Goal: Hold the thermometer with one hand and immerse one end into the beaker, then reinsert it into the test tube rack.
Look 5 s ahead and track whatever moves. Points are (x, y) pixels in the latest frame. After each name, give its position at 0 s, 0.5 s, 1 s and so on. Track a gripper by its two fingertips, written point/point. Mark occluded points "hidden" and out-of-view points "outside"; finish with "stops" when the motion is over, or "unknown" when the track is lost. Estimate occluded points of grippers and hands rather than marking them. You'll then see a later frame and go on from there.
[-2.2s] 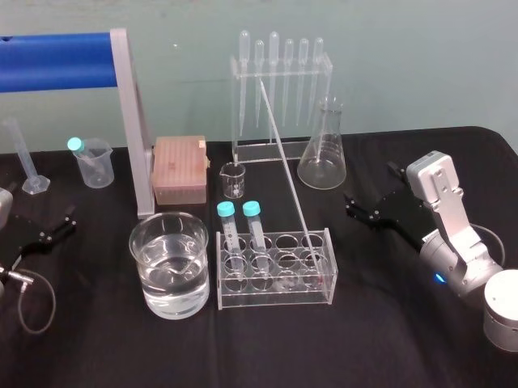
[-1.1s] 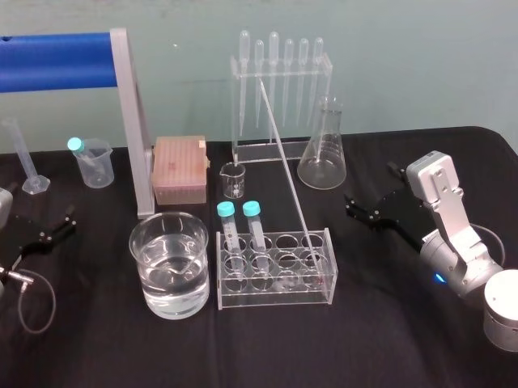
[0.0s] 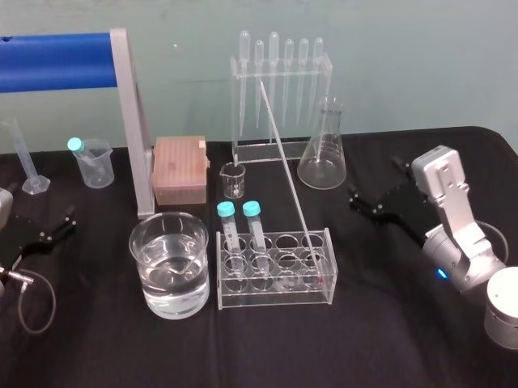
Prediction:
robot's right gripper: (350, 183)/(392, 159) (350, 123)/(399, 103) (291, 89)/(340, 65) (255, 110)/(300, 90) (245, 125)/(288, 107) (244, 132)/(285, 116) (243, 134)/(284, 118) (242, 134)/(283, 119) (244, 133)/(281, 119) (254, 129)/(272, 123) (264, 128)/(267, 127)

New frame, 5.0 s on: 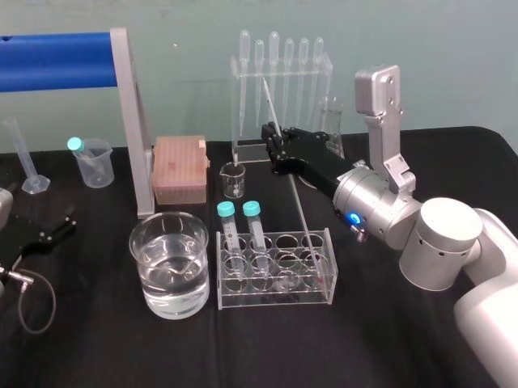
glass thermometer with red bulb: (292, 180) (294, 170) (300, 133) (295, 89) (258, 75) (211, 90) (176, 108) (156, 128) (148, 152) (146, 171) (146, 176)
robot's right gripper: (264, 128)/(267, 127) (265, 124)/(269, 123) (279, 77)/(282, 76) (283, 16)/(286, 15) outside (179, 18)/(182, 15) (141, 43)/(143, 41) (120, 72)/(123, 69) (107, 102)/(110, 99) (105, 126)/(107, 123) (105, 133)/(107, 130)

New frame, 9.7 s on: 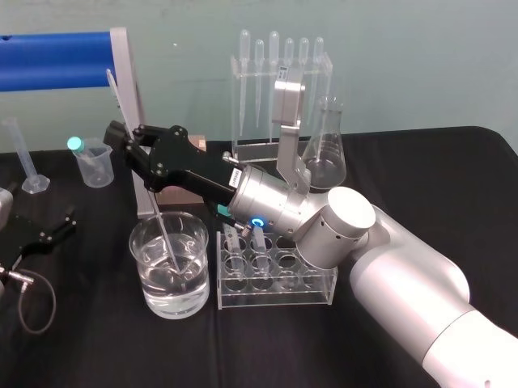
glass thermometer with red bulb: (146, 179) (146, 179) (146, 179) (146, 179) (145, 174) (147, 144) (170, 81) (252, 77) (309, 101) (327, 124) (318, 145)
robot's right gripper: (106, 131)/(108, 129) (106, 131)/(108, 129) (106, 131)/(108, 129) (106, 131)/(108, 129) (105, 131)/(108, 129) (110, 100)/(112, 97) (130, 28)/(132, 25) (249, 8)/(251, 5) (316, 44)/(319, 41) (311, 75)/(314, 73) (298, 92)/(300, 90)

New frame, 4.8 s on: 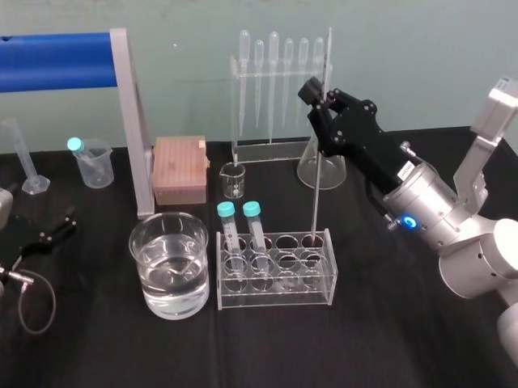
glass thermometer with red bulb: (321, 137) (313, 156) (309, 168) (308, 175) (306, 176) (303, 177) (301, 177) (296, 178) (292, 180) stops
robot's right gripper: (303, 85)/(306, 83) (292, 104)/(295, 102) (290, 116)/(292, 114) (288, 124)/(291, 122) (288, 125)/(291, 123) (289, 124)/(291, 122) (280, 125)/(294, 116) (272, 130)/(301, 112) (272, 131)/(305, 110) (336, 118)/(383, 105) (348, 153)/(392, 144)

